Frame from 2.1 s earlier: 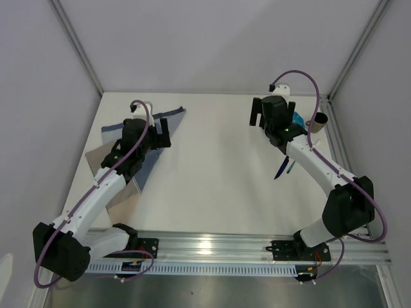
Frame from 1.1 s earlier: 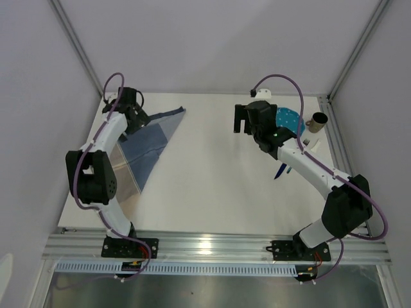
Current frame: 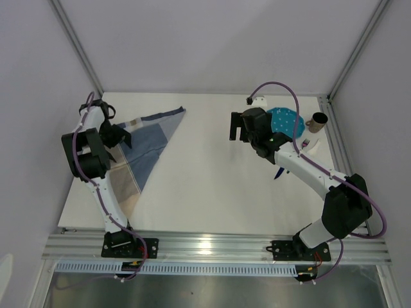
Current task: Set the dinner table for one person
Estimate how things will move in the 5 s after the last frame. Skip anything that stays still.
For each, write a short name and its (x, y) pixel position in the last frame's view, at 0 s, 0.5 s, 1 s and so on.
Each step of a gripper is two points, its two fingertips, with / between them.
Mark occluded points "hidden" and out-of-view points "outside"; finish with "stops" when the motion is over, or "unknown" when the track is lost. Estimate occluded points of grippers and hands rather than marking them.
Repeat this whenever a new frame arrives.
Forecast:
blue and beige checked cloth placemat: (130, 153) (130, 153) (130, 153) (130, 153) (130, 153) (143, 160) (164, 172) (179, 180) stops
robot's left gripper: (116, 162)/(130, 148) (116, 169)/(128, 161) (137, 165)/(137, 165) (143, 164)/(160, 163) (148, 167)/(156, 167) (153, 168)/(153, 168) (198, 187)/(198, 187) (177, 180)/(193, 192) (141, 163)/(164, 160) (139, 171)/(152, 158) (133, 176)/(143, 159)
robot's right gripper: (234, 130)/(256, 130) (228, 128)/(250, 128) (228, 129)/(249, 129) (227, 134)/(249, 132) (227, 131)/(249, 130) (229, 132)/(251, 131) (242, 135)/(265, 136) (241, 127)/(263, 129) (217, 114)/(235, 116) (197, 115)/(210, 120) (193, 132)/(207, 136)

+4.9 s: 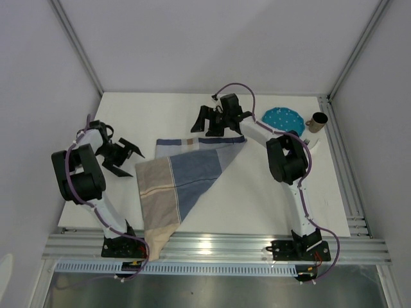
robot's left gripper: (133, 175)/(143, 158) (132, 177)/(143, 162) (137, 170)/(143, 166) (142, 174)/(142, 174) (138, 167)/(138, 167) (149, 168)/(149, 168) (168, 170)/(168, 170) (192, 170)/(192, 170) (201, 169)/(201, 169) stops
robot's right gripper: (192, 131)/(206, 135) (193, 127)/(206, 130) (195, 119)/(208, 124) (197, 114)/(210, 119) (187, 112)/(198, 118) (188, 128)/(200, 133) (187, 135)/(200, 138) (193, 131)/(208, 134) (220, 124)/(239, 127) (235, 140)/(253, 143) (243, 140)/(243, 140)

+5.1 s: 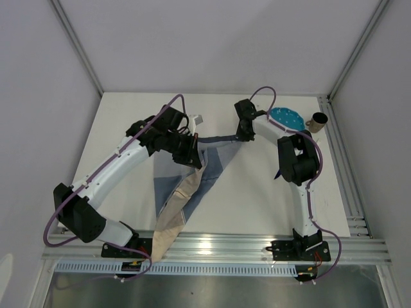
blue and beige checked cloth placemat: (186, 177) (194, 157) (201, 116) (198, 133) (205, 128) (196, 89) (203, 143) (202, 186) (205, 186) (204, 188) (199, 191)
robot's left gripper: (201, 167)/(201, 167) (179, 126)/(179, 126) (128, 108)/(128, 108) (124, 119)/(124, 119) (151, 98)/(151, 98) (139, 50)/(139, 50) (143, 163)/(143, 163) (156, 183)/(156, 183) (172, 187)/(172, 187) (175, 193)/(177, 208) (157, 182)/(173, 187)
robot's right gripper: (242, 140)/(242, 140) (240, 107)/(240, 107) (274, 71)/(274, 71) (271, 83)/(271, 83) (253, 67)/(253, 67) (266, 49)/(266, 49) (261, 147)/(261, 147) (253, 167)/(253, 167) (247, 158)/(255, 158) (231, 143)/(246, 143) (221, 148)/(236, 148)

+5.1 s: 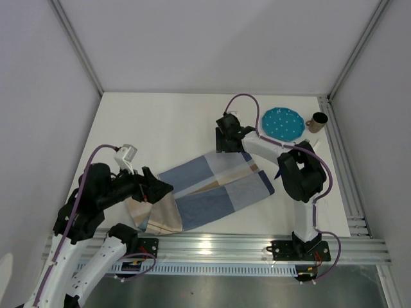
blue and beige checked cloth placemat: (198, 192) (198, 192) (193, 182) (207, 157) (213, 148) stops
robot's left gripper: (156, 181)/(172, 186) (152, 177)/(171, 178) (153, 171)/(173, 171) (155, 168)/(176, 165) (157, 147)/(174, 139) (170, 138)/(170, 138) (155, 141)/(155, 141) (148, 155)/(148, 155) (152, 155)/(152, 155) (155, 146)/(155, 146) (153, 146)/(153, 146)
robot's right gripper: (221, 149)/(235, 149) (213, 161)/(224, 160) (204, 143)/(211, 143) (228, 120)/(235, 122) (221, 103)/(231, 105) (225, 97)/(237, 98) (229, 103)/(241, 104) (226, 107)/(239, 108) (225, 109)/(238, 109) (225, 111)/(237, 111) (222, 114)/(235, 114)

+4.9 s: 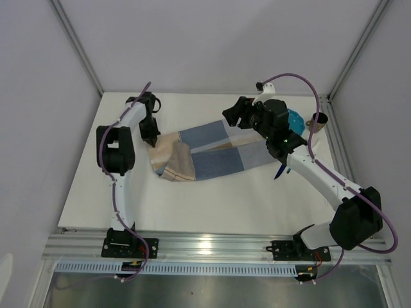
blue and beige checked cloth placemat: (213, 148) (212, 148) (212, 148) (212, 148) (212, 148) (212, 148) (210, 152) (209, 159) (208, 163) stops
robot's left gripper: (154, 147)/(154, 147) (153, 145)/(153, 145) (151, 123)/(153, 122) (160, 120)/(164, 119) (163, 129)/(165, 129) (164, 131)/(166, 131) (166, 131)/(167, 131) (171, 130)/(171, 130) (174, 130)/(174, 130) (186, 137)/(187, 137) (186, 150)/(186, 150)
robot's right gripper: (224, 112)/(236, 112) (215, 121)/(228, 120) (207, 127)/(223, 127) (196, 128)/(209, 130) (182, 140)/(193, 143) (183, 150)/(187, 151) (185, 157)/(185, 157) (183, 173)/(183, 173) (199, 199)/(211, 191) (212, 155)/(231, 151) (217, 146)/(227, 144)

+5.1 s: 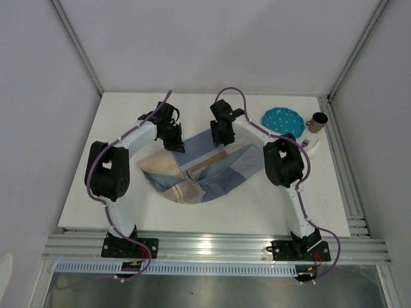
blue and beige checked cloth placemat: (208, 163) (206, 162) (209, 157) stops
robot's left gripper: (185, 151)/(185, 151) (180, 147)/(180, 147) (163, 148)/(182, 142) (152, 155)/(168, 145) (141, 163)/(153, 150) (135, 164)/(147, 154) (137, 166)/(144, 160) (148, 162)/(148, 162) (148, 163)/(148, 163) (144, 155)/(144, 155) (143, 159)/(143, 159)
robot's right gripper: (217, 146)/(224, 145) (205, 147)/(209, 146) (204, 140)/(211, 140) (207, 126)/(216, 126) (209, 129)/(218, 129) (212, 121)/(222, 121) (214, 114)/(224, 114) (218, 112)/(228, 114) (227, 105)/(240, 109) (234, 113)/(249, 117) (243, 110)/(259, 112)

